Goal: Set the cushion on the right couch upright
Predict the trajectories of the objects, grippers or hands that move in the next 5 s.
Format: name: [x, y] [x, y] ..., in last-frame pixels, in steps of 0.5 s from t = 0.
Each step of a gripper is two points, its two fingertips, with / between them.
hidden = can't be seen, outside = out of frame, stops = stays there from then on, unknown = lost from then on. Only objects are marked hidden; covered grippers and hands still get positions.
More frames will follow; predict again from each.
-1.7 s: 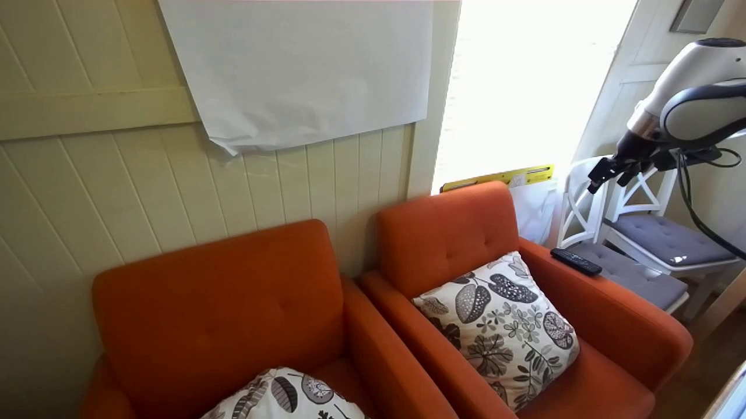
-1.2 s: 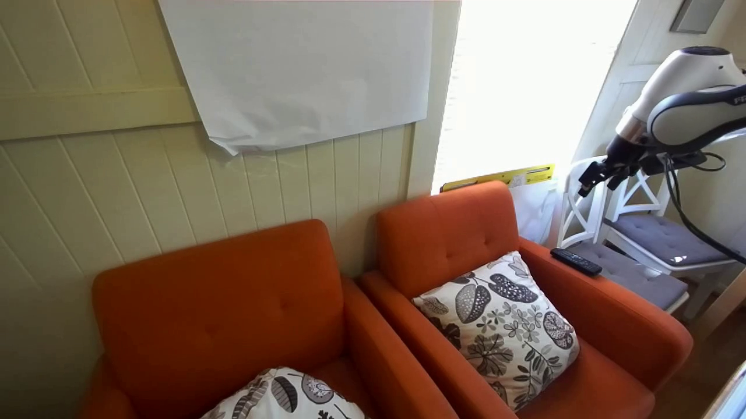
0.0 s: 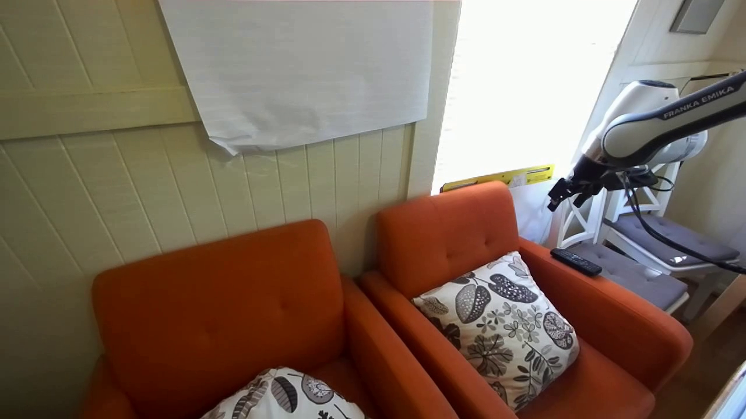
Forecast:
gripper: [576, 206]/[552, 210] [570, 212]/[547, 216] [557, 226]/[533, 229] [540, 243]/[514, 241] [529, 263]/[504, 260] [529, 263]/[503, 259] [526, 265]/[500, 258] [519, 274]/[496, 266] [512, 276]/[502, 273] [508, 274]/[505, 273] [510, 270]/[508, 268]

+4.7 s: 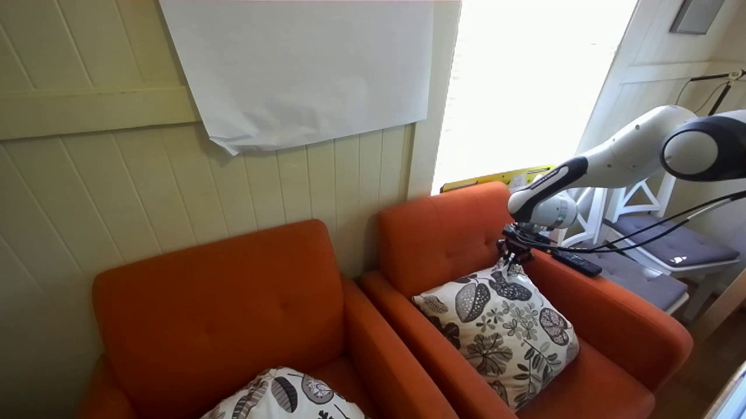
gripper: [508, 271]/[505, 270] [513, 265]/[512, 263] [529, 216]/[528, 214] [538, 218]/[536, 216] [553, 252]/[538, 239] [576, 284]/[547, 267] [570, 261]/[541, 246] [534, 220]/[507, 207] [524, 218]/[499, 207] [528, 239]/[503, 230] [530, 254]/[505, 245]

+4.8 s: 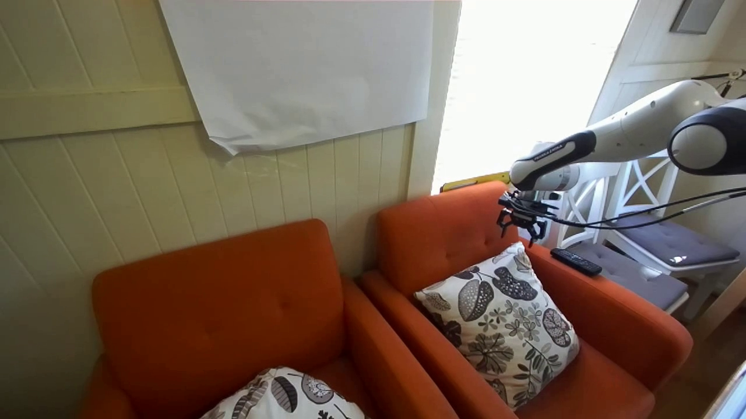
leaf-patterned cushion: [506, 321] [506, 322] [506, 322] [506, 322] [506, 322] [508, 319] [511, 309] [513, 286] [499, 258] [487, 253] [488, 253]
gripper: [530, 248]/[505, 239] [528, 261]/[503, 251] [521, 268]/[506, 262] [515, 268]/[511, 266] [516, 267]/[512, 265] [520, 258]/[517, 256] [534, 247]/[531, 245] [546, 222]/[544, 219] [528, 201]/[527, 198] [506, 199]/[505, 195] [508, 207]/[501, 195]

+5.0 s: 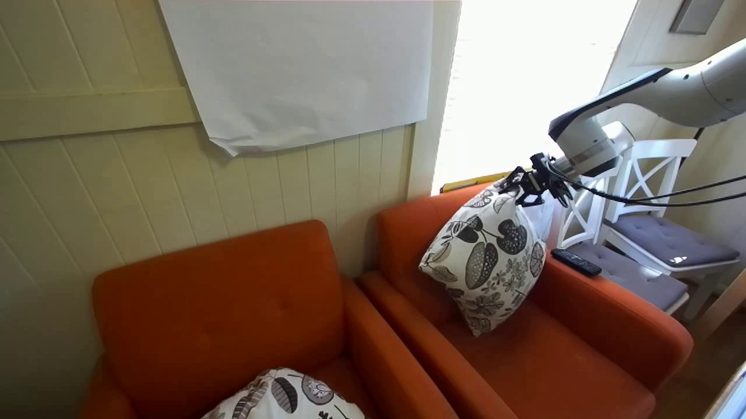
leaf-patterned cushion: [488, 253] [526, 297] [563, 342] [566, 354] stops
gripper: [508, 207]/[501, 195] [546, 212]/[525, 193] [591, 228]/[560, 216] [605, 236]/[567, 230] [588, 252]/[553, 244] [564, 277]/[535, 268] [558, 289]/[534, 284] [547, 300]/[523, 292] [550, 311]/[528, 305] [545, 312]/[535, 309] [537, 301]/[535, 300]

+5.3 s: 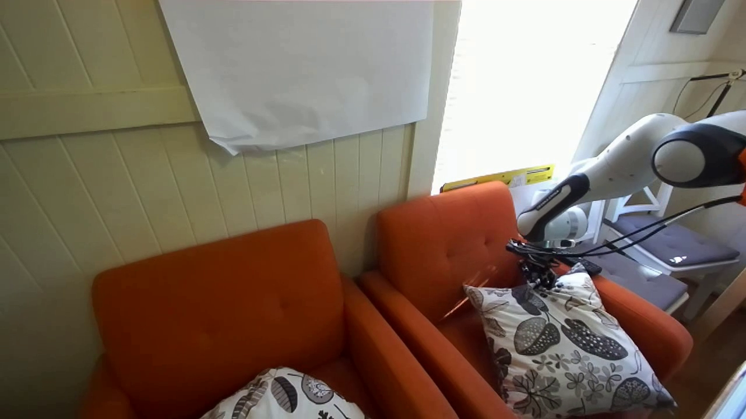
leaf-patterned cushion: [564, 350] [557, 337] [530, 301] [496, 273] [485, 279] [486, 284] [486, 284] [486, 284] [486, 284] [483, 282] [479, 281]
gripper: [535, 293]/[533, 292] [541, 276]/[539, 275] [535, 244]/[533, 243] [510, 225]/[508, 224] [501, 233]/[498, 231] [504, 223]/[486, 216] [531, 226]/[502, 217] [572, 243]/[538, 240] [551, 257]/[531, 255] [510, 253]/[507, 253] [486, 242]/[486, 242]

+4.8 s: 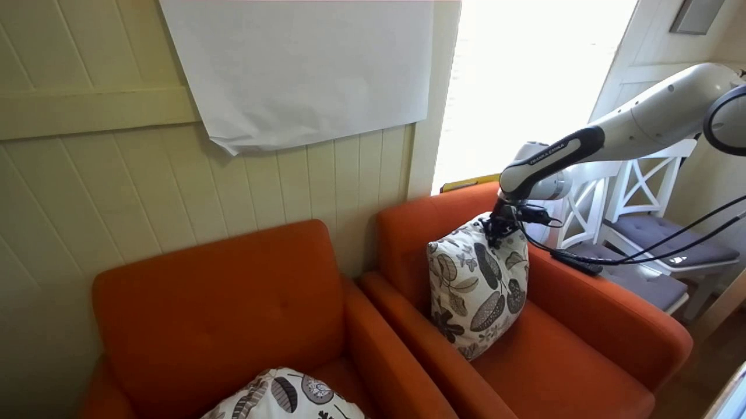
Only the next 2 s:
gripper: [492, 246]/[491, 246] [484, 239]/[483, 239] [489, 244]/[489, 244] [524, 248]/[512, 245] [570, 251]/[541, 245]

